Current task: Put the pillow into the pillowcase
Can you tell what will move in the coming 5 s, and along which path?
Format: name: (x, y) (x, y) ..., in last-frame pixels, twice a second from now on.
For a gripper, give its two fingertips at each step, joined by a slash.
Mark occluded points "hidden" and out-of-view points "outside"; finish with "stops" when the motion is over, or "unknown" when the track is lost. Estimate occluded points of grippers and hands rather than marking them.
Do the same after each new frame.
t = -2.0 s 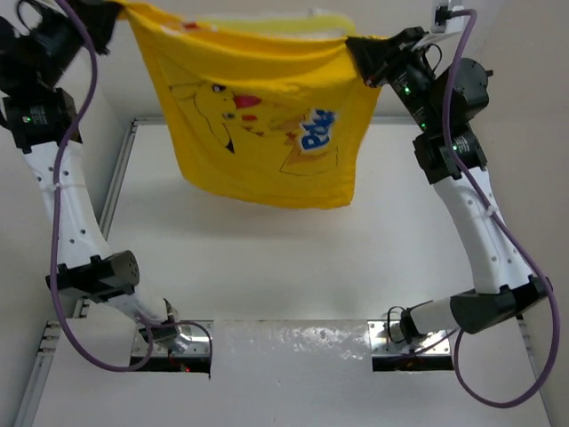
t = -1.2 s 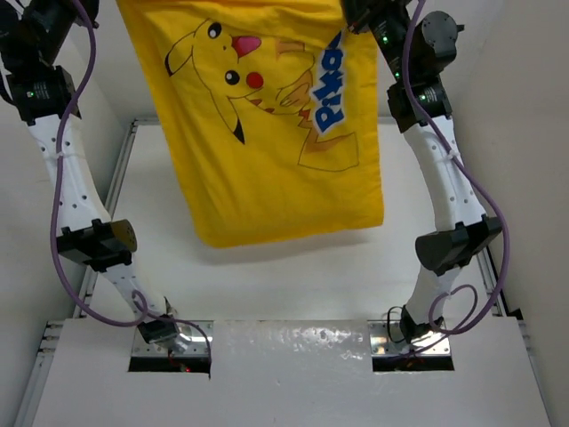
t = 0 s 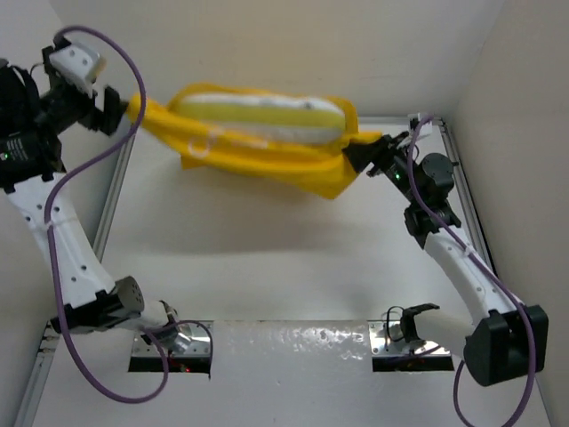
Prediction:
yellow Pikachu pillowcase: (262, 141) (274, 243) (257, 223) (239, 221) (238, 216) (237, 204) (233, 199) (235, 199) (241, 205) (235, 212) (240, 214)
white pillow with green band: (264, 129) (274, 225) (239, 201) (233, 199) (231, 195) (227, 184) (232, 180) (235, 182) (236, 188) (230, 194) (234, 201)
robot's left gripper: (102, 80)/(133, 102) (129, 158)/(155, 180) (195, 169)/(215, 192) (285, 173)/(295, 204) (274, 200)/(288, 228) (268, 169)/(270, 171) (276, 157)/(278, 159) (285, 156)/(287, 158) (261, 170)/(263, 171) (271, 197)/(273, 199) (285, 206)/(286, 209)
robot's right gripper: (342, 143)/(355, 141) (322, 220)/(337, 225) (292, 167)/(313, 166) (330, 227)/(333, 227) (331, 238)/(351, 240) (328, 217)/(329, 217) (290, 185)/(295, 186) (279, 180)/(297, 189) (322, 195)/(322, 195) (325, 222)/(325, 222) (343, 197)/(343, 197)

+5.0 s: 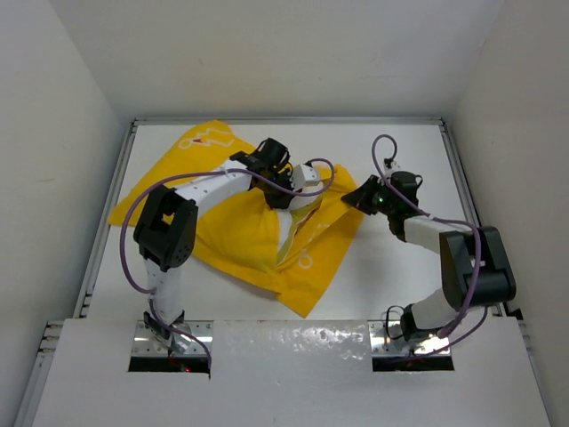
yellow Pikachu pillowcase: (240, 213) (241, 220) (242, 221) (242, 213) (239, 212) (237, 210) (234, 205) (231, 197) (236, 193) (242, 195) (243, 195)
white pillow with green band: (234, 200) (233, 211) (234, 212) (232, 203) (231, 202) (230, 200) (229, 196) hidden hidden hidden hidden
robot's left gripper: (285, 206)/(286, 209) (287, 211)/(287, 213) (286, 206)/(288, 209) (291, 187)/(299, 199) (289, 184)/(300, 198) (287, 181)/(298, 195) (285, 183)/(287, 185) (288, 178)/(291, 181) (267, 134)/(288, 154) (198, 124)/(224, 140) (111, 250)/(143, 249)
robot's right gripper: (343, 197)/(343, 197) (343, 175)/(343, 175) (327, 169)/(328, 169) (322, 177)/(328, 178) (316, 203)/(330, 203) (310, 215)/(317, 216) (314, 209)/(314, 209) (290, 168)/(290, 169) (298, 146)/(316, 147) (336, 184)/(346, 182) (345, 249)/(374, 251)

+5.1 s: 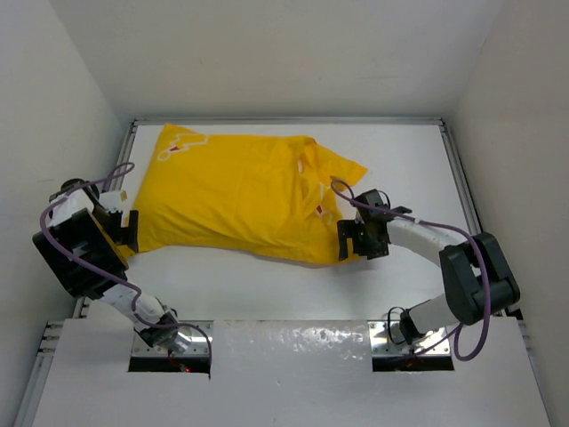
yellow Pikachu pillowcase: (244, 195) (243, 195) (244, 195) (242, 184) (234, 162) (238, 149) (272, 158) (269, 183) (271, 200) stops
robot's left gripper: (107, 253)/(139, 250) (130, 247)/(132, 246) (133, 244)/(135, 244) (137, 235)/(138, 235) (62, 77)/(65, 78) (59, 50)/(63, 51) (91, 75)/(94, 76) (102, 80)/(105, 81) (155, 117)/(161, 116) (131, 139)/(157, 132) (127, 156)/(156, 152)
robot's right gripper: (341, 258)/(367, 257) (351, 254)/(352, 254) (341, 243)/(369, 242) (344, 250)/(344, 250) (393, 77)/(394, 77) (444, 90)/(445, 90) (495, 134)/(497, 134) (494, 139)/(495, 140) (399, 116)/(400, 116) (394, 137)/(424, 141) (390, 183)/(422, 192)

